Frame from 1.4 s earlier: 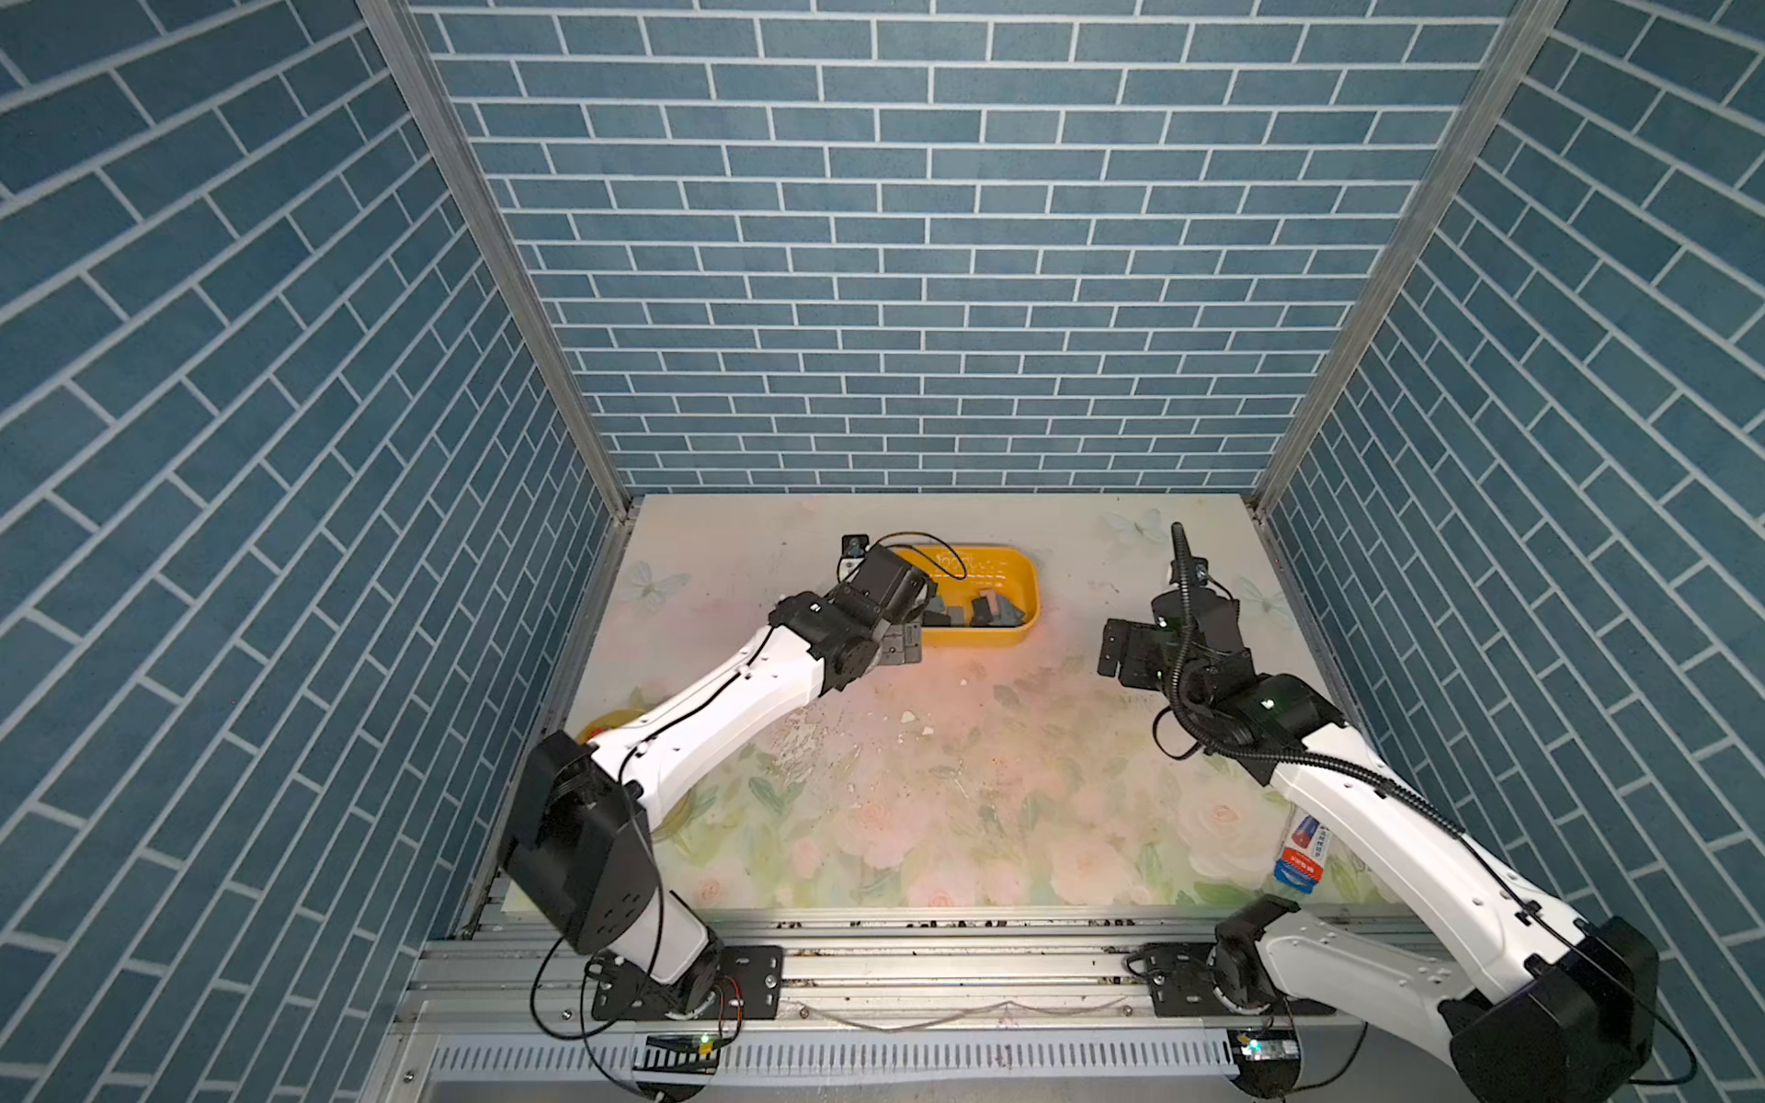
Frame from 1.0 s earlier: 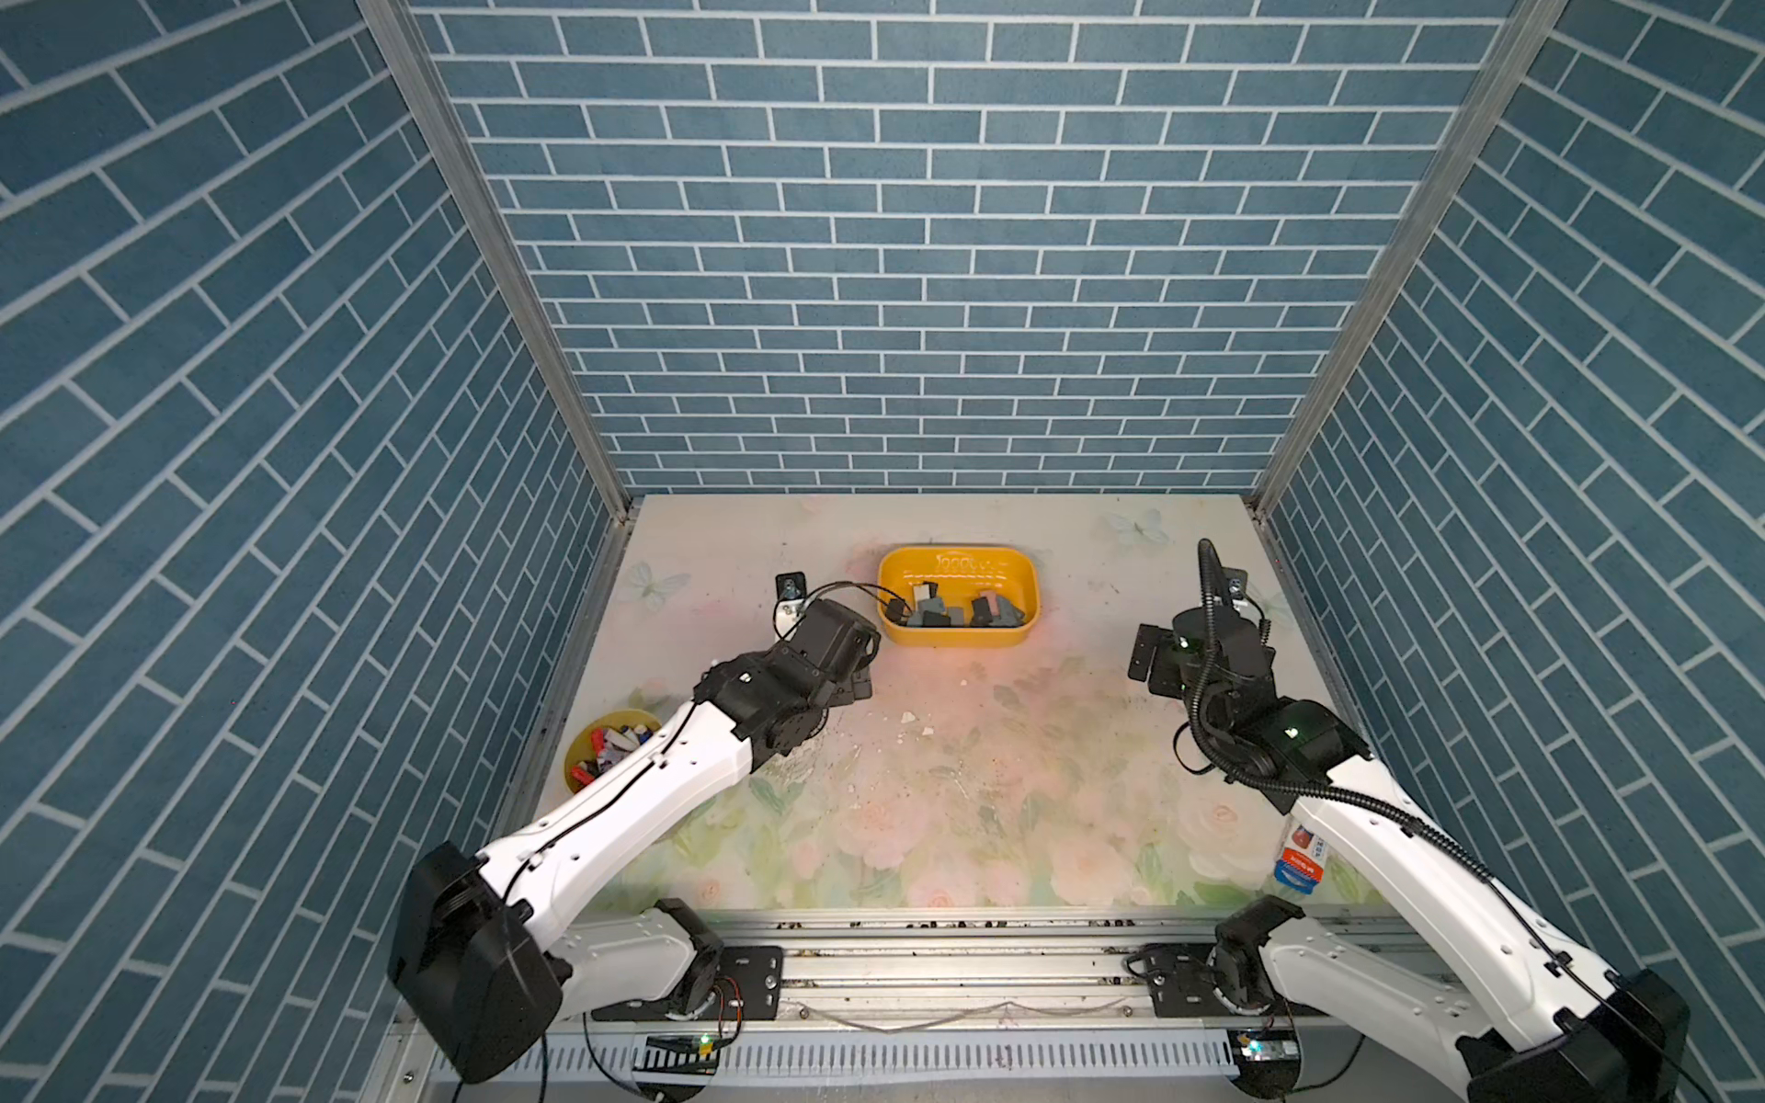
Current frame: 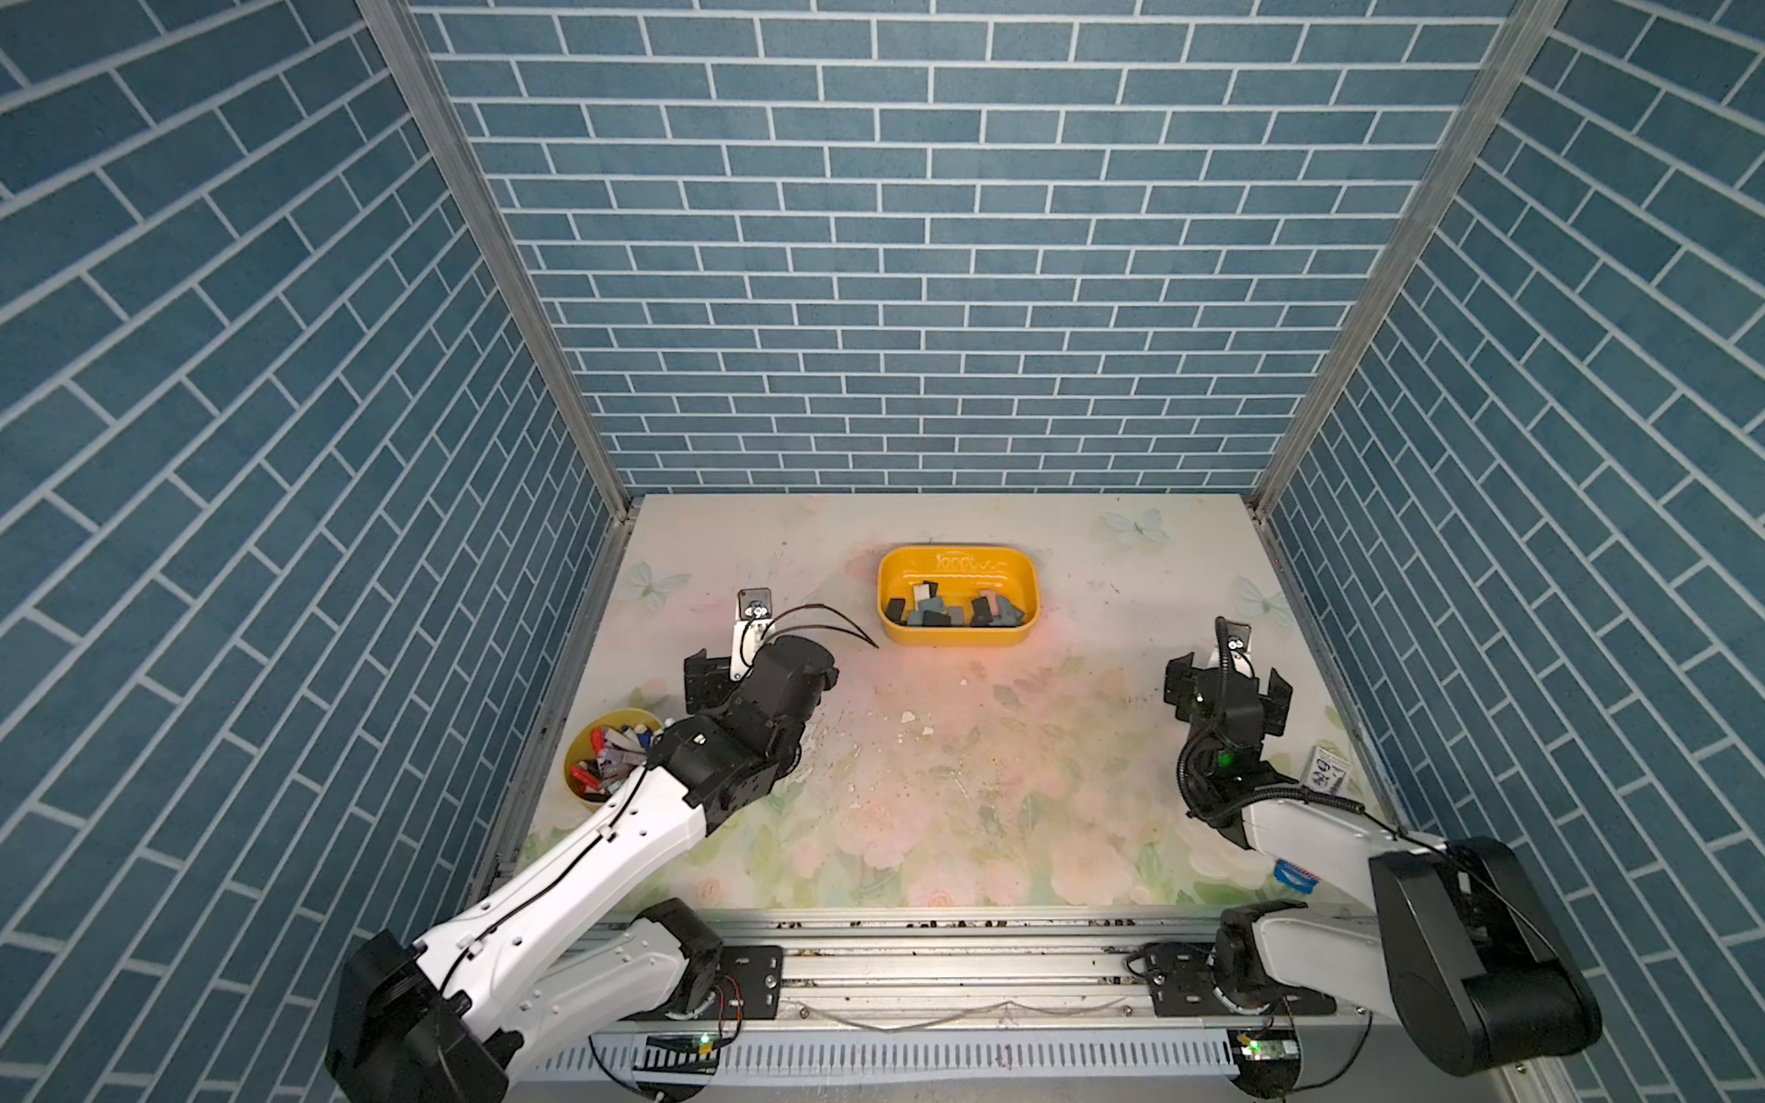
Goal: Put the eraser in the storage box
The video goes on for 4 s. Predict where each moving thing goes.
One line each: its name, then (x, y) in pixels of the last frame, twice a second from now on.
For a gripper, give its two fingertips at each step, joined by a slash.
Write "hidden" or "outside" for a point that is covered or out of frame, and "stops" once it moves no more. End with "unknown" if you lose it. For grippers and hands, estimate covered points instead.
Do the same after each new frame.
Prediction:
robot's left gripper: (711, 653)/(790, 648) (673, 652)/(749, 640) stops

